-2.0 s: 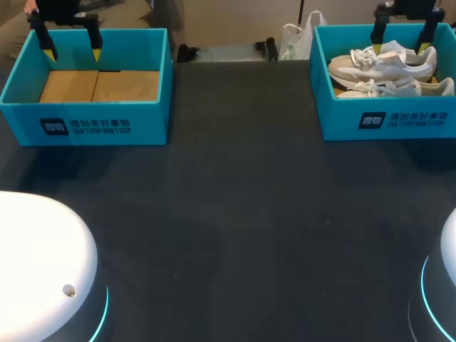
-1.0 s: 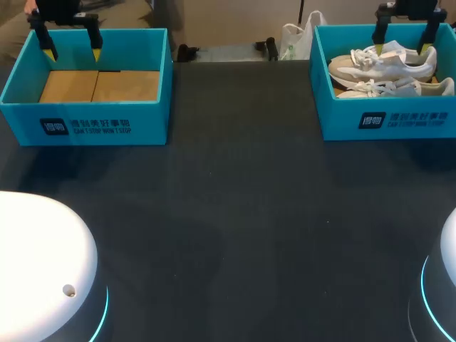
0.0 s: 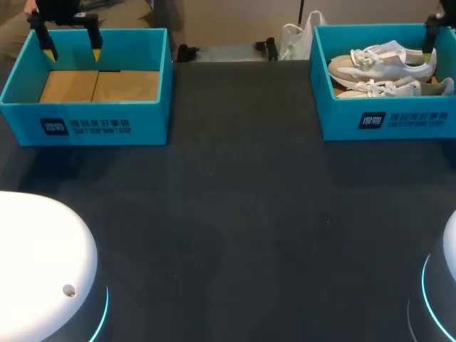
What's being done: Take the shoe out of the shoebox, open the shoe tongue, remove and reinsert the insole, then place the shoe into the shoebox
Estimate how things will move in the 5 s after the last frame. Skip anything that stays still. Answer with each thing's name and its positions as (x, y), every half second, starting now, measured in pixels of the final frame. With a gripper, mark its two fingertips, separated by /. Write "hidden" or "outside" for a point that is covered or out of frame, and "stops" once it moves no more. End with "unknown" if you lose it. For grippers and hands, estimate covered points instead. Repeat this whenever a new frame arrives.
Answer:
white sneaker: (395, 98) (395, 98) (395, 98) (395, 98) (395, 98) (395, 98) (394, 97) (393, 97) (392, 94) (392, 90) (398, 77)
robot's right gripper: (428, 64)/outside (430, 74)/outside (432, 84)/outside (435, 91)/outside (437, 93)/outside (433, 97)/outside (437, 99)/(450, 98) (431, 100)/outside (432, 105)/(452, 105) (441, 104)/(445, 104) (451, 86)/(455, 86)

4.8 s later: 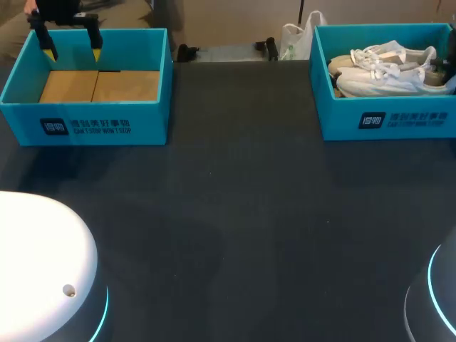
white sneaker: (395, 85) (403, 65) (413, 48) (390, 36) (353, 49) (336, 63) (310, 99) (292, 124) (274, 147) (254, 171) (238, 193)
robot's right gripper: (448, 97)/(453, 98) outside outside outside (417, 48)/(423, 47) (411, 54)/(418, 53) (390, 92)/(396, 91) (366, 119)/(372, 118) (343, 150)/(349, 150) (323, 165)/(329, 164) (305, 192)/(310, 191)

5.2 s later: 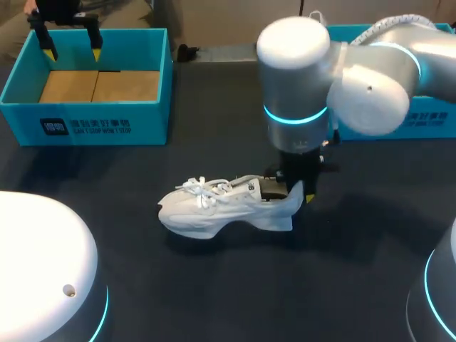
white sneaker: (229, 207) (232, 219) (228, 222) (225, 224) stops
robot's right gripper: (299, 201)/(305, 201) (301, 210)/(306, 210) (295, 216)/(300, 216) (289, 219)/(297, 218) (271, 209)/(308, 205) (284, 198)/(320, 185) (306, 201)/(330, 184) (323, 209)/(328, 188) (328, 212)/(329, 189) (338, 221)/(335, 195) (338, 226)/(335, 198)

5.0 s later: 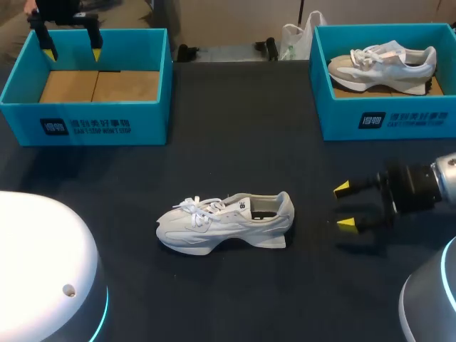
robot's right gripper: (338, 225)/(336, 197) (328, 231)/(324, 201) (322, 228)/(319, 199) (302, 232)/(300, 202) (294, 235)/(292, 205) (283, 237)/(283, 207) (279, 238)/(279, 208) (274, 239)/(274, 209) (269, 240)/(270, 210) (266, 240)/(266, 210) (263, 238)/(264, 211)

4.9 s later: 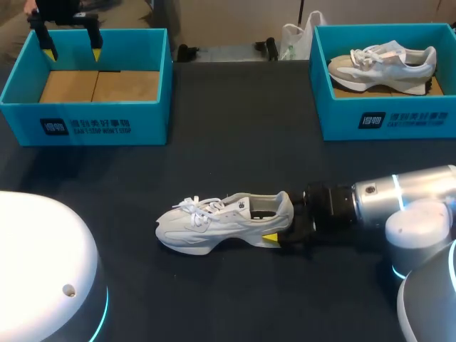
robot's left gripper: (58, 59)/(96, 59) (58, 59)/(96, 59) (64, 58)/(100, 56) (98, 70)/(137, 68) (118, 86)/(157, 84) (141, 111)/(180, 112) (184, 156)/(223, 164) (210, 179)/(250, 187) (221, 194)/(261, 201) (218, 194)/(256, 201) (208, 205)/(246, 214)

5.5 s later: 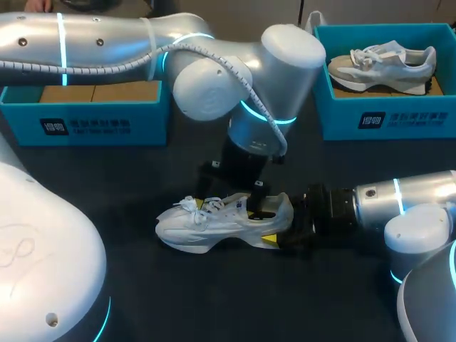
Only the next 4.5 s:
robot's left gripper: (202, 208)/(240, 216) (204, 204)/(229, 208) (217, 204)/(218, 204) (196, 202)/(198, 202) (165, 216)/(166, 216) (143, 227)/(168, 224) (135, 207)/(167, 206) (155, 162)/(171, 167) (176, 165)/(177, 165) (187, 162)/(187, 163)

